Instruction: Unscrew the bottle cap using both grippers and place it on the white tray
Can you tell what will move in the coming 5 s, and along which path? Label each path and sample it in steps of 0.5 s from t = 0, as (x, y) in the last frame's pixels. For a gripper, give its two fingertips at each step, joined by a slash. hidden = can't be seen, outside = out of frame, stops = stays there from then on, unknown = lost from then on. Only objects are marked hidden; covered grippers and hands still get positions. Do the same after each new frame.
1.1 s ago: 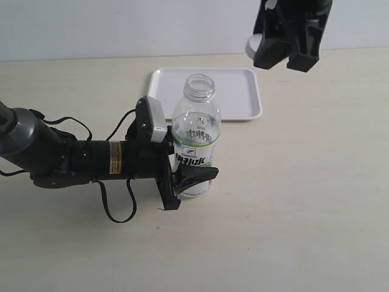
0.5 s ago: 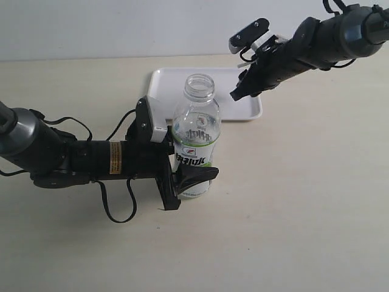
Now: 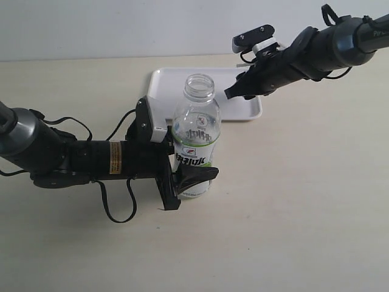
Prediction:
robot's left gripper: (208, 145)/(218, 172) (208, 145)/(218, 172) (208, 145)/(218, 172) (208, 145)/(218, 172) (205, 139)/(221, 181) (173, 143)/(184, 171) (149, 160)/(149, 160) (67, 100)/(68, 100) (26, 83)/(26, 83) (22, 95)/(22, 95) outside
robot's right gripper: (236, 91)/(253, 84) (219, 99)/(235, 89) (217, 105)/(239, 91) (215, 66)/(242, 51) (285, 27)/(307, 20) (289, 22)/(319, 14) outside outside outside stops

